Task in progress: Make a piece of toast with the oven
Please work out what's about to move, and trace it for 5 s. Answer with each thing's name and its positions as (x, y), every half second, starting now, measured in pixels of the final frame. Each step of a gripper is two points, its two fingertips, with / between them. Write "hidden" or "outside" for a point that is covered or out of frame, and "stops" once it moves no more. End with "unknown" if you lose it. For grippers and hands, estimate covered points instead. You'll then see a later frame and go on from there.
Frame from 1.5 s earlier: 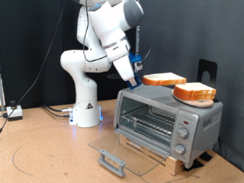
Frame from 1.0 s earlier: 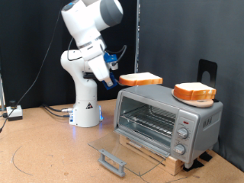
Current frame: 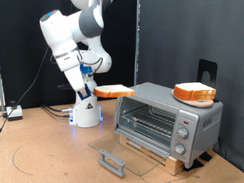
slice of bread: (114, 91) (124, 98) (133, 105) (143, 111) (150, 111) (148, 113) (138, 117) (133, 119) (144, 111) (150, 109) (148, 113)
black spatula with blue grip block: (85, 92) (96, 99) (107, 106) (120, 111) (127, 110) (123, 111) (113, 113) (106, 114) (119, 107) (126, 105) (121, 109)
gripper: (85, 94)/(85, 91) (81, 113)/(81, 109) (100, 116)/(98, 112) (119, 114)/(116, 110) (128, 113)/(125, 110) (128, 114)/(123, 111) (114, 116)/(109, 114) (108, 117)/(103, 114) (121, 111)/(115, 109) (131, 105)/(125, 104) (124, 113)/(118, 111)

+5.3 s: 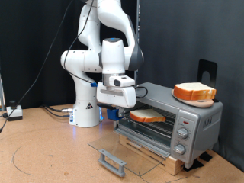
slice of bread: (147, 116) (145, 116) (145, 116) (146, 116) (150, 116) (152, 115) stops
black spatula with blue grip block: (116, 113) (104, 114) (105, 113) (106, 113) (111, 113) (108, 113) (100, 113) (94, 110) (103, 93) (111, 80) (120, 78)
gripper: (119, 116)/(112, 114) (108, 116)/(101, 114) (104, 116)/(98, 114) (107, 116)/(101, 113) (113, 116)/(107, 113) (117, 116)/(112, 113) (104, 114)/(100, 111) (94, 115)/(91, 111) (103, 95)/(100, 92) (111, 80)/(107, 78) (121, 81)/(116, 78)

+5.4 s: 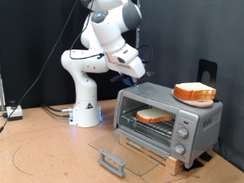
black spatula with blue grip block: (131, 79) (142, 80) (151, 85) stops
gripper: (134, 81)/(127, 79) (145, 82)/(138, 80) (155, 86)/(149, 85) (158, 87)/(147, 84) (158, 76)/(145, 73) (155, 71)/(143, 70) (141, 75)/(130, 72) (125, 78)/(114, 76) (117, 83)/(107, 80) (116, 85)/(112, 74) (116, 90)/(119, 75)

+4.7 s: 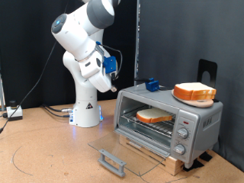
glass oven door with grey handle: (127, 153) (127, 153) (127, 153) (127, 153) (127, 153) (127, 153) (127, 153) (127, 153) (127, 151) (127, 148) (128, 144)
gripper: (115, 88)/(114, 74) (114, 94)/(122, 77) (91, 107)/(105, 91) (73, 110)/(85, 92) (71, 117)/(83, 99) (68, 131)/(82, 114) (76, 137)/(87, 119) (76, 147)/(87, 129) (81, 156)/(92, 139) (95, 150)/(103, 132) (100, 133)/(104, 114)

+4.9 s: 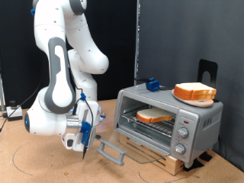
glass oven door with grey handle: (127, 146) (131, 135) (139, 126) (144, 122) stops
gripper: (100, 137)/(104, 118) (105, 122)/(107, 103) (112, 115)/(115, 96) (120, 109)/(124, 92) (117, 108)/(122, 91) (103, 117)/(111, 100) (99, 119)/(106, 101) (113, 114)/(117, 95) (118, 111)/(119, 91) (130, 121)/(131, 99) (136, 117)/(133, 94)

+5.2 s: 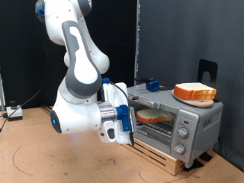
gripper: (140, 123)/(137, 100) (148, 142)/(149, 117) (152, 138)/(152, 113) (152, 149)/(155, 125) (149, 156)/(149, 132) (157, 162)/(157, 138) (171, 159)/(170, 137) (177, 158)/(177, 136) (177, 154)/(177, 142) (177, 152)/(177, 149) (177, 151)/(177, 148)

